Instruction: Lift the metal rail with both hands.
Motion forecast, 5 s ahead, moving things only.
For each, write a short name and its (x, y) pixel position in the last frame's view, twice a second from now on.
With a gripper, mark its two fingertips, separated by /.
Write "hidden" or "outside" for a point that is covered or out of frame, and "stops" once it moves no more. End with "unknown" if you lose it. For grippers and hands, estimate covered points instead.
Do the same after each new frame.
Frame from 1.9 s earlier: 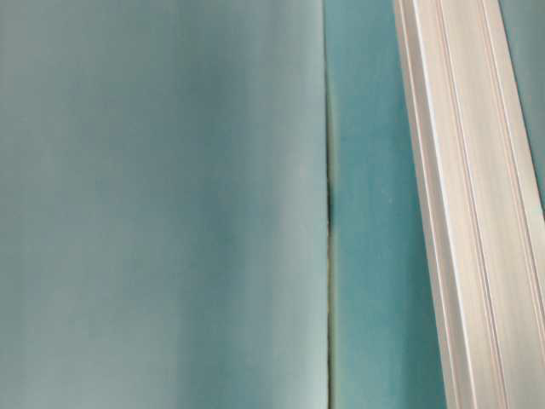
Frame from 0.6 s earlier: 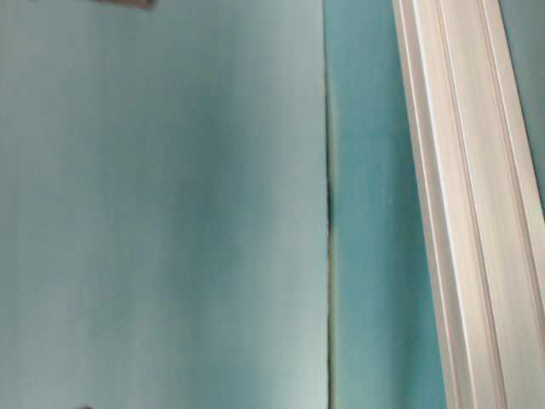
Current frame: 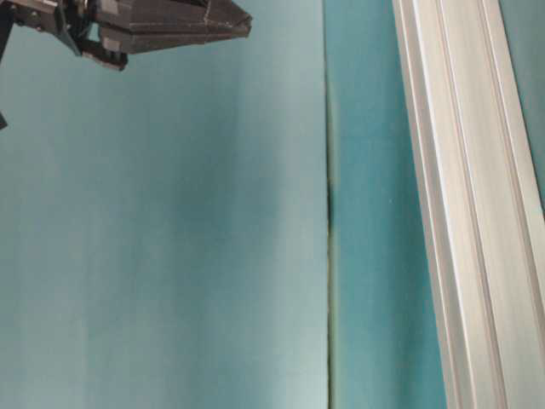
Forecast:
silver metal rail: (484, 217) (484, 217) (484, 217) (484, 217) (484, 217) (484, 217) (484, 217) (482, 220) (482, 220) (436, 225) (251, 229)
right gripper: (249, 30)/(251, 19) (256, 49)/(257, 43) (320, 42)/(320, 38) (379, 26)/(379, 22) (414, 26)/(414, 20) (429, 25)/(429, 17) (435, 26)/(435, 17) (439, 20)/(437, 2) (439, 19)/(438, 0) (397, 25)/(398, 6) (235, 14)/(237, 2)

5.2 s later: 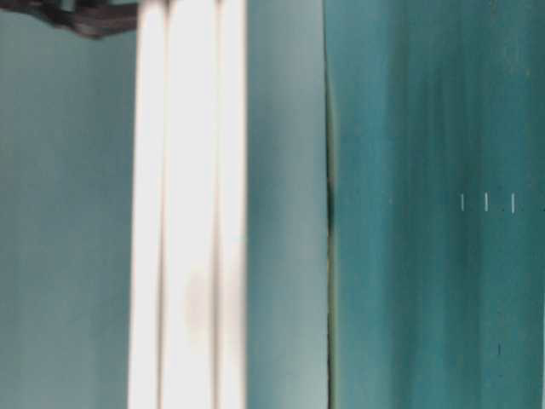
silver metal rail: (189, 230) (78, 230) (0, 222) hidden hidden hidden (114, 210) (250, 214) (369, 216) (446, 216) (465, 212)

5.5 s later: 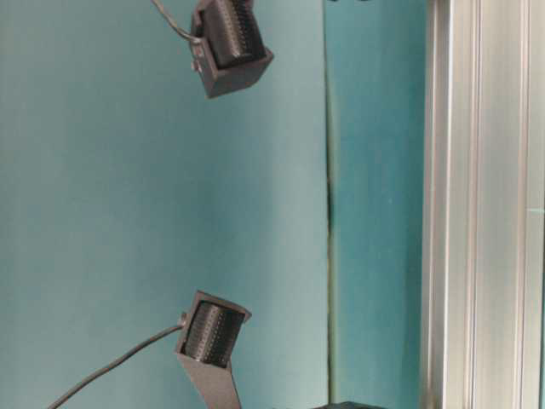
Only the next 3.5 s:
right gripper: outside outside outside outside outside (309, 24)/(342, 0) (150, 9)/(175, 0) outside

